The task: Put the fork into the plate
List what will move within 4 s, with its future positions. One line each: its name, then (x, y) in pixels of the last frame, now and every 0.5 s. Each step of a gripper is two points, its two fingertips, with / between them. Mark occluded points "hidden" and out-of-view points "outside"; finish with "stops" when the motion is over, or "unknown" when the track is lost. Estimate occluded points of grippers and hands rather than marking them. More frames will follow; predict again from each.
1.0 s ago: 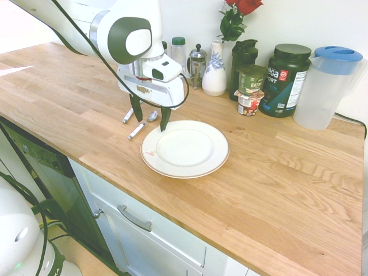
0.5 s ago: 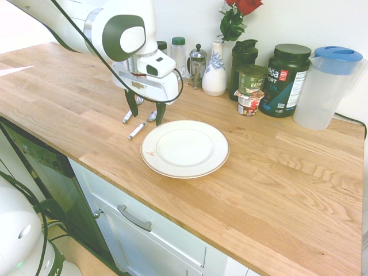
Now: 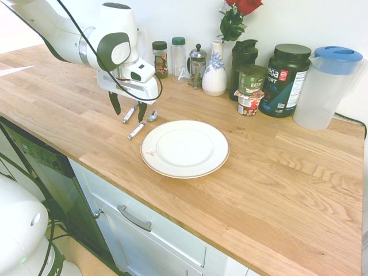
fork with white handle: (132, 110) (132, 110) (132, 110) (132, 110) (132, 110) (137, 100) (160, 94) (174, 130) (176, 139)
gripper: (140, 119)/(120, 112) (136, 114)/(116, 109) (136, 115)/(119, 111) (134, 115)/(123, 113) (129, 114)/(128, 113) (135, 103)/(134, 103) (156, 99)/(155, 99) (170, 135)/(169, 135) (173, 144)/(172, 144)

